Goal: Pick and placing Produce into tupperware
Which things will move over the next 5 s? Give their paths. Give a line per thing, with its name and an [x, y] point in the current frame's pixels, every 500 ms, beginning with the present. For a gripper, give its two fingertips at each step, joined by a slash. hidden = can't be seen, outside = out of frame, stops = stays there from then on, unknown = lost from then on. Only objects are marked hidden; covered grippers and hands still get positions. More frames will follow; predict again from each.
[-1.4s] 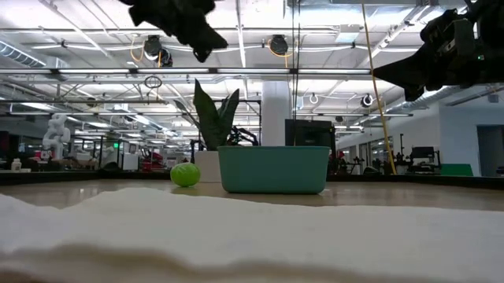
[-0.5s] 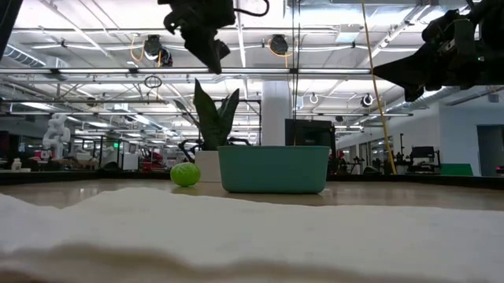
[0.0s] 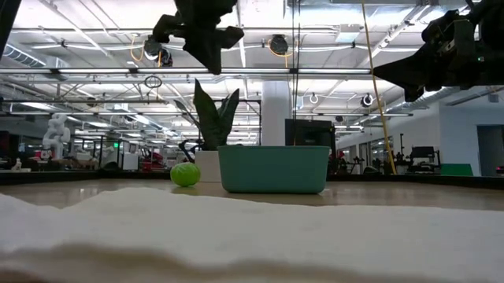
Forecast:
robot's left gripper: [219, 74]/[217, 74] [205, 80]/[203, 80] [204, 83]/[202, 83] [206, 82]/[197, 79] [210, 105]/[187, 102] [200, 131]/[176, 127] [199, 147]/[173, 144] [206, 149]/[179, 149] [205, 151]/[180, 150] [201, 172]/[176, 171] [194, 187]/[168, 186]

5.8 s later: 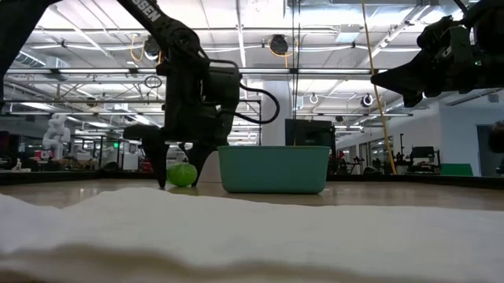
round green produce: [182, 175] [184, 175] [181, 175] [182, 175] [184, 175] [185, 175] [193, 175] stops
robot's left gripper: [194, 187]/[162, 189] [202, 179]/[171, 182] [201, 177]/[168, 179] [196, 175]/[162, 178] [205, 175]/[170, 178] [206, 175]/[170, 178] [212, 173]/[178, 179] [213, 174]/[177, 179] [213, 174]/[178, 179] [209, 174]/[184, 178] [208, 173]/[184, 177]

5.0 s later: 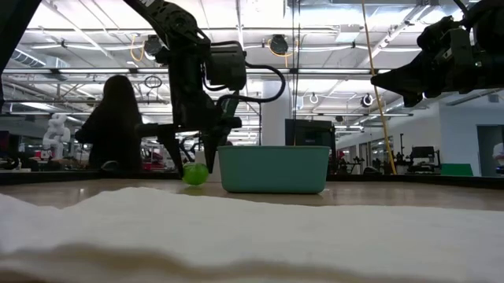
round green produce: [194, 174] [201, 144] [200, 104] [190, 68] [179, 33] [161, 6] [142, 0] [144, 14] [155, 26] [168, 29] [194, 28]
robot's left gripper: [208, 173]/[184, 177] [211, 151]/[188, 156] [212, 101]/[196, 105] [207, 69]/[196, 66] [192, 33]/[182, 25] [171, 1]/outside outside [152, 20]/[141, 5] [161, 33]/[151, 19] [174, 33]/[166, 17] [202, 26]/[194, 8]

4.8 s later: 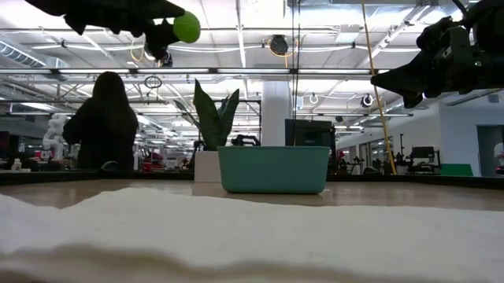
round green produce: [187, 28] [204, 29] [217, 46] [226, 68] [236, 87] [242, 114] [242, 132] [241, 145] hidden hidden hidden
teal plastic container: [273, 169] [273, 169] [273, 169] [273, 169] [273, 169] [273, 169] [273, 169] [273, 168] [269, 166] [262, 169] [254, 168]
robot's left gripper: [192, 31]/[184, 14] [211, 30]/[205, 12] [223, 50]/[218, 34] [232, 72]/[227, 57] [244, 87]/[239, 72] [250, 115]/[245, 102] [250, 134]/[245, 122] [250, 147]/[244, 135] [249, 161]/[242, 151] [245, 165]/[235, 160] [243, 170]/[231, 165]

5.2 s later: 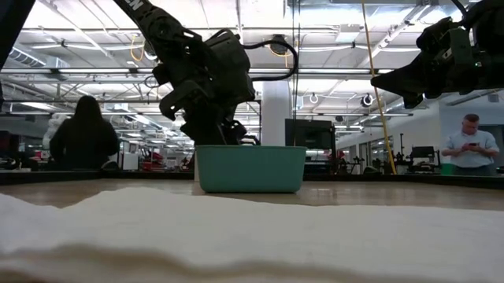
robot's left gripper: [243, 170]/[231, 165] [244, 171]/[228, 165] [248, 168]/[229, 164] [245, 170]/[222, 167] [255, 157]/[229, 153] [252, 121]/[233, 116] [213, 79]/[212, 78] [190, 123]/[190, 123] [201, 70]/[201, 70] [169, 93]/[169, 93] [164, 114]/[164, 114]
robot's right gripper: [372, 85]/[372, 85] [372, 85]/[372, 85] [372, 85]/[372, 85] [372, 85]/[372, 85] [372, 85]/[372, 85] [372, 87]/[372, 87] [370, 88]/[370, 88] [369, 96]/[369, 96] [368, 95]/[368, 95] [368, 93]/[368, 93] [367, 97]/[367, 97]

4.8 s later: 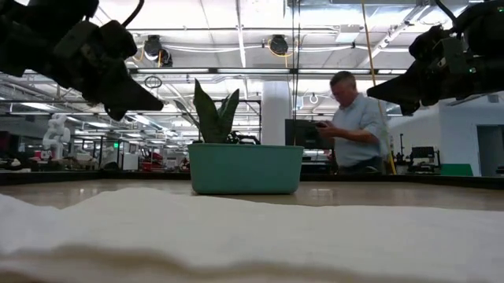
robot's left gripper: [163, 103]/[163, 103] [171, 139]/[171, 139] [177, 151]/[177, 151] [176, 154]/[176, 154] [175, 164]/[175, 164] [181, 154]/[181, 154] [192, 162]/[192, 162] [199, 164]/[199, 164] [200, 169]/[200, 169] stops
robot's right gripper: [368, 95]/[368, 95] [365, 98]/[365, 98] [358, 112]/[358, 112] [341, 124]/[341, 124] [319, 138]/[319, 138] [311, 146]/[311, 146] [307, 140]/[307, 140] [309, 150]/[309, 150] [286, 171]/[286, 171] [292, 171]/[292, 171] [291, 170]/[291, 170]

